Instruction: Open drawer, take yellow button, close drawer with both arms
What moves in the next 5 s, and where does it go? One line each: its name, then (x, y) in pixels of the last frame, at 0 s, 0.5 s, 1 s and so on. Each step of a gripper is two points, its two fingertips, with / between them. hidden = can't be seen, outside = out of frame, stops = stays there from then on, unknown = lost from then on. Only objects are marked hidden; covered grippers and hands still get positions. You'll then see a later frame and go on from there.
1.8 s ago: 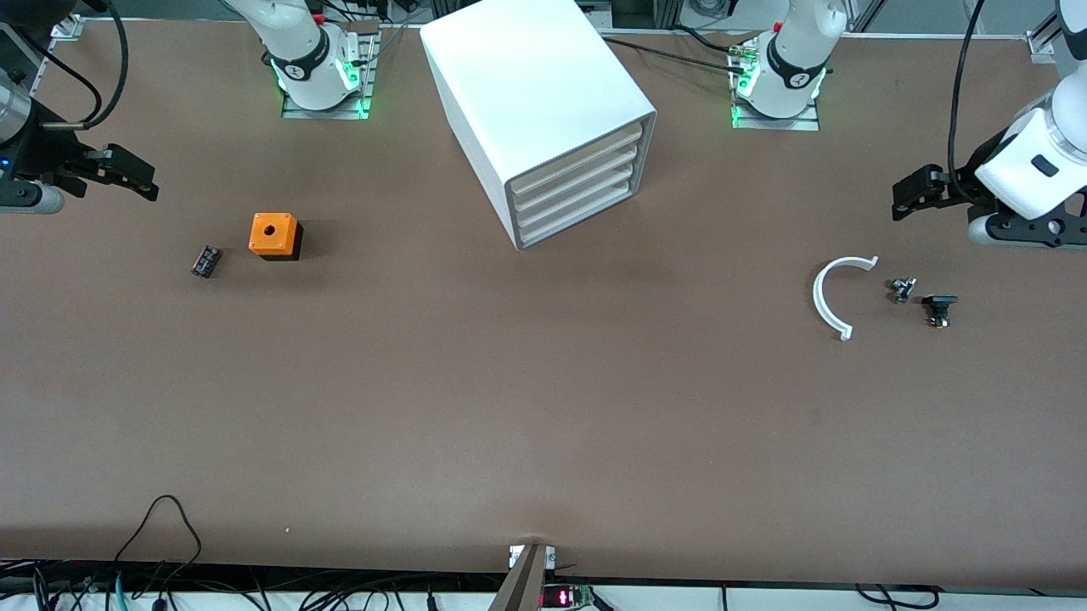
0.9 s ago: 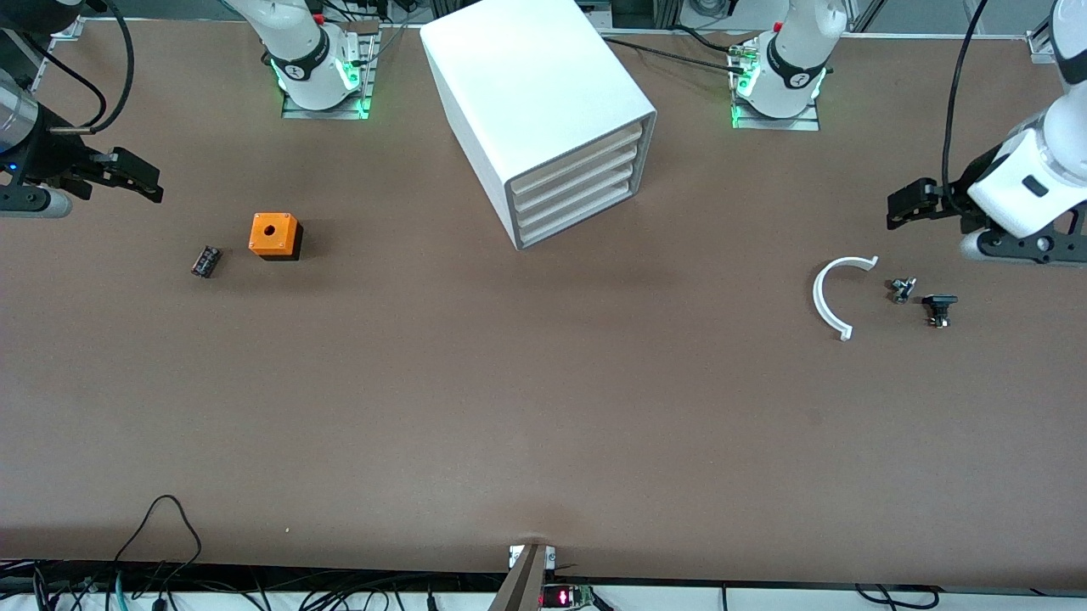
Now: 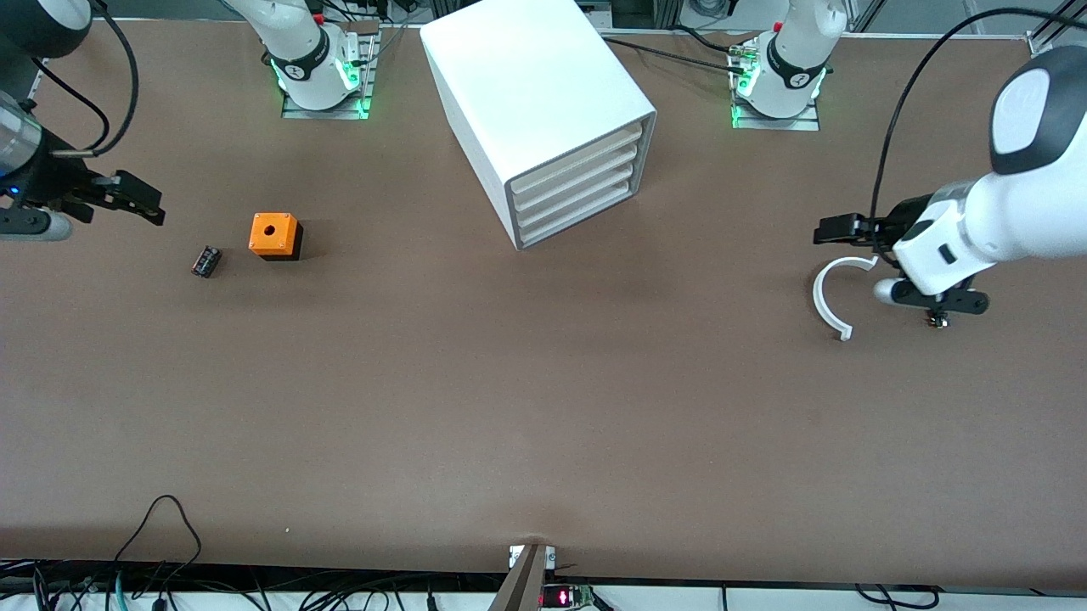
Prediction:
white drawer: (554, 107) (554, 107) (555, 110) (569, 133) (583, 156) (605, 189) (613, 202) stops
yellow button with black body: hidden hidden hidden hidden (576, 185) (595, 212) (603, 227) stops
robot's left gripper: (816, 236)/(871, 245) (687, 210)/(721, 216) (617, 161)/(648, 169) (590, 146)/(621, 155) (594, 151)/(611, 156) (656, 229)/(663, 230) (671, 263)/(695, 268) (784, 269)/(835, 289) (899, 211)/(965, 220) stops
robot's right gripper: (93, 217)/(159, 220) (145, 247)/(208, 245) (191, 244)/(254, 234) (228, 240)/(289, 222) (254, 260)/(312, 226) (323, 282)/(355, 227) (455, 271)/(464, 213) (551, 241)/(543, 190) (587, 240)/(569, 195) (589, 245)/(569, 202) (593, 247)/(573, 205)

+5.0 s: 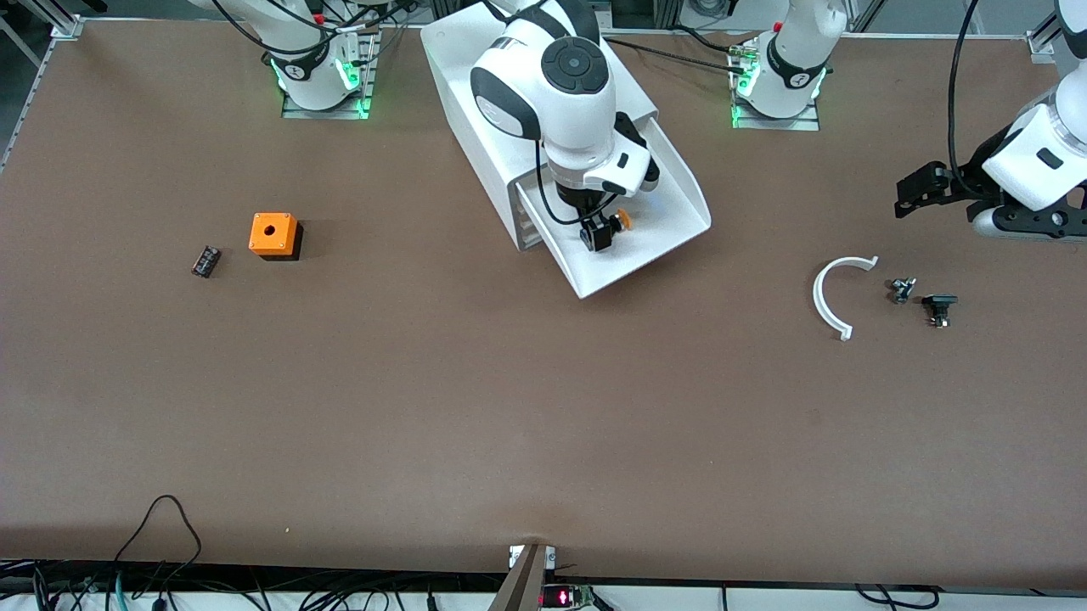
white drawer: (613, 204) (613, 204) (613, 204) (613, 204) (613, 204) (608, 200) (603, 196) (577, 153) (557, 115) stops
yellow button with black body: (603, 229) (604, 226) (605, 223) (602, 222) (559, 262) (465, 291) (364, 317) (312, 325) (290, 327) stops
robot's left gripper: (899, 212)/(965, 216) (899, 212)/(965, 216) (899, 212)/(965, 216) (899, 212)/(965, 216) (858, 250)/(922, 249) (742, 298)/(794, 289) (655, 284)/(700, 271) (599, 233)/(642, 220) (577, 193)/(620, 182) (579, 193)/(623, 183) (698, 271)/(747, 270)
robot's right gripper: (593, 247)/(573, 205) (598, 248)/(579, 210) (596, 238)/(587, 219) (596, 241)/(587, 222) (549, 272)/(552, 250) (415, 353)/(431, 333) (330, 337)/(354, 330) (291, 320)/(313, 318) (272, 320)/(295, 316) (249, 323)/(297, 319) (225, 302)/(278, 301)

